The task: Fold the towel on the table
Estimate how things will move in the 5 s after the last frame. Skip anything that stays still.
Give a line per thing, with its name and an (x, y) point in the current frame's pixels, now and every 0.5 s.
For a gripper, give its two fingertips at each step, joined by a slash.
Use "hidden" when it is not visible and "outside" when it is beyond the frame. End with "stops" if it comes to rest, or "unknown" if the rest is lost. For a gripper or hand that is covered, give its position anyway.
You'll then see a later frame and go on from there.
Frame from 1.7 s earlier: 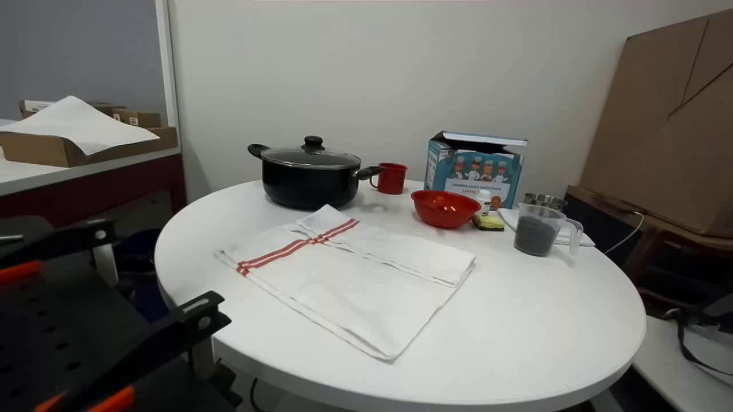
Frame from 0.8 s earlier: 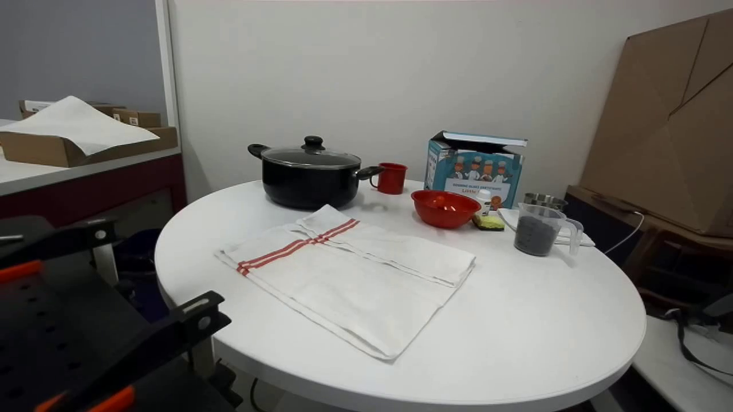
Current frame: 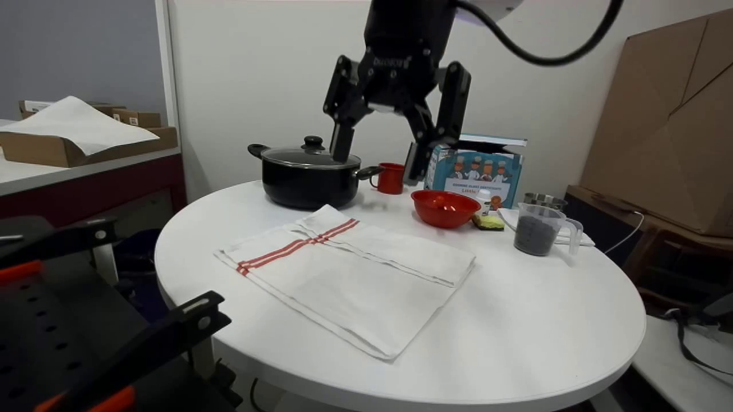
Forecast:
white towel with red stripes: (353, 274) (353, 274) (353, 274) (353, 274) (348, 273) (343, 272) (338, 264) (349, 254) (359, 241) (371, 240) (384, 238)
gripper: (409, 184)/(343, 164) (412, 284)/(350, 249) (409, 356)/(352, 307) (408, 367)/(359, 318) (389, 363)/(371, 342) (358, 345)/(353, 341) (315, 312)/(310, 308) (338, 252)/(336, 249) (365, 214)/(363, 211) (389, 198)/(387, 195) (417, 211)/(416, 208)

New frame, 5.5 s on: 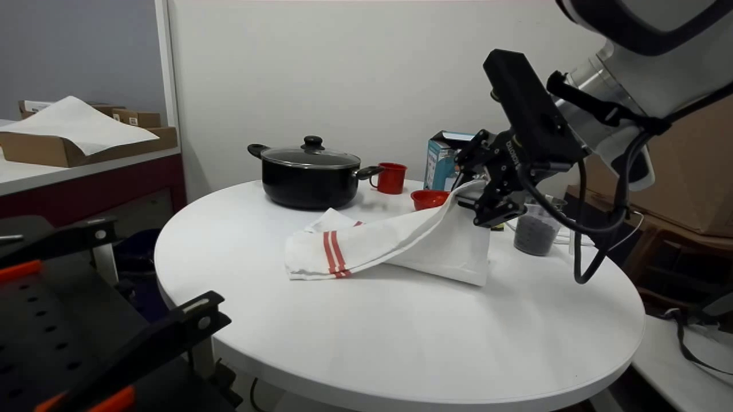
gripper: (448, 210)/(447, 207) (441, 212)/(440, 209) (450, 207)/(449, 205) (455, 218)/(454, 215) (461, 245)/(457, 231) (481, 258)/(465, 224) (445, 242)/(415, 210) (366, 270)/(326, 241) (321, 294)/(276, 271) (319, 282)/(274, 261) (318, 263)/(276, 238)

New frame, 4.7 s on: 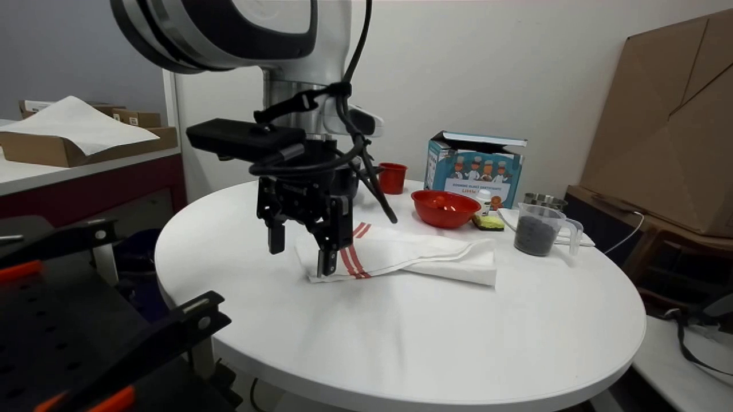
gripper: (324, 275)/(279, 253) (319, 259)/(278, 231) (334, 269)/(294, 237) (340, 275)/(300, 244) (334, 288)/(305, 266) (326, 278)/(320, 274) (308, 268)/(304, 265) (301, 235)/(297, 233) (338, 207)/(334, 205) (353, 193)/(349, 192) (343, 195)/(338, 194)

